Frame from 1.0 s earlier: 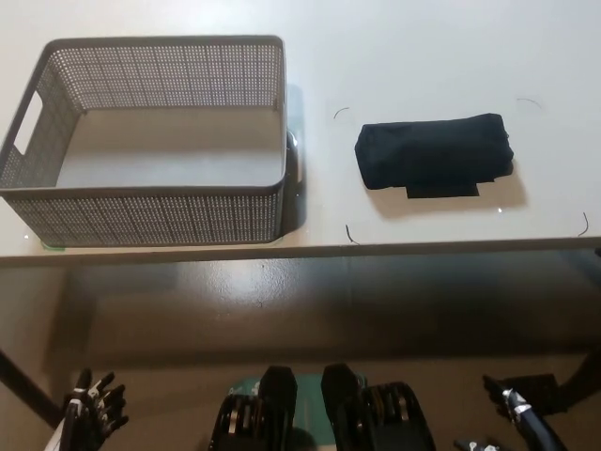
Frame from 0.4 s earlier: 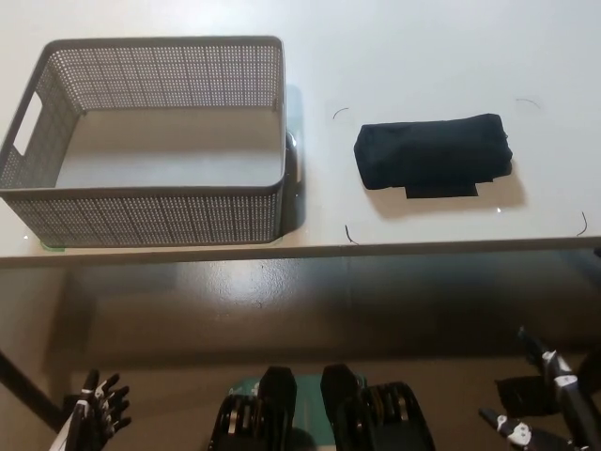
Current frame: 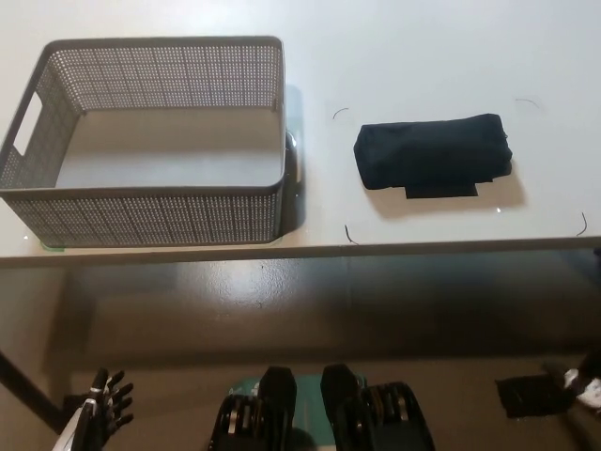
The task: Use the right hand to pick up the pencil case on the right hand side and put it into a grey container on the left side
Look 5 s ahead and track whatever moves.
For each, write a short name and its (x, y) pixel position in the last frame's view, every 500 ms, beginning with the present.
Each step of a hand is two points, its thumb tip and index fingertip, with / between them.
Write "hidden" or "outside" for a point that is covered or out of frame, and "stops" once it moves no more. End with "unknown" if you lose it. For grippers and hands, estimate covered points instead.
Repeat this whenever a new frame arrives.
left robot hand: (103, 369)/(122, 372) (105, 368)/(121, 368) (115, 371)/(128, 370) (127, 372)/(138, 370) (132, 370)/(141, 365) (143, 369)/(151, 363) (144, 365)/(151, 359) (144, 366)/(152, 359) (145, 367)/(154, 360) (148, 369)/(158, 362) (151, 368)/(160, 361)
right robot hand: (545, 367)/(599, 277) (582, 226)/(599, 108) (472, 138)/(507, 0) (432, 97)/(445, 0) (466, 83)/(465, 0) (424, 116)/(426, 29) (409, 144)/(408, 60) (412, 157)/(412, 78) (405, 188)/(409, 117) (401, 193)/(407, 134) (410, 180)/(409, 134)

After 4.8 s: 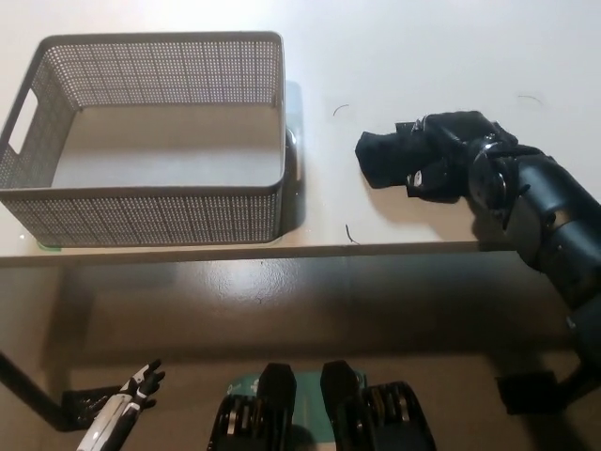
black fabric pencil case: (436, 155) (436, 154) (424, 115) hidden hidden (141, 62) (171, 150) stops
left robot hand: (150, 367)/(160, 361) (151, 368)/(161, 362) (150, 369)/(160, 362) (153, 374)/(163, 366) (169, 384)/(172, 374) (181, 390)/(180, 378) (190, 394)/(188, 381) (189, 395)/(184, 381) (189, 400)/(185, 388) (187, 404)/(183, 393) (166, 405)/(164, 396)
right robot hand: (408, 184)/(410, 137) (411, 173)/(407, 129) (400, 137)/(402, 95) (318, 32)/(325, 18) (193, 41)/(194, 7) (118, 82)/(109, 13) (127, 142)/(115, 39) (153, 143)/(143, 36) (278, 121)/(295, 6) (398, 215)/(432, 120) (457, 366)/(491, 299)

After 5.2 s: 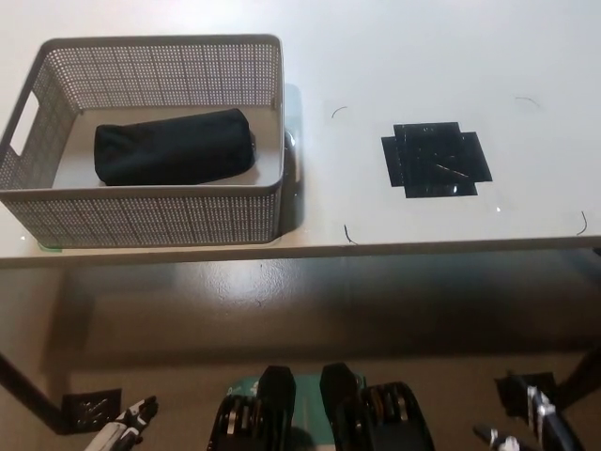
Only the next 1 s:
left robot hand: (156, 405)/(154, 397) (132, 402)/(133, 392) (130, 398)/(131, 388)
right robot hand: (474, 429)/(508, 373) (468, 430)/(496, 382) (459, 433)/(487, 381)

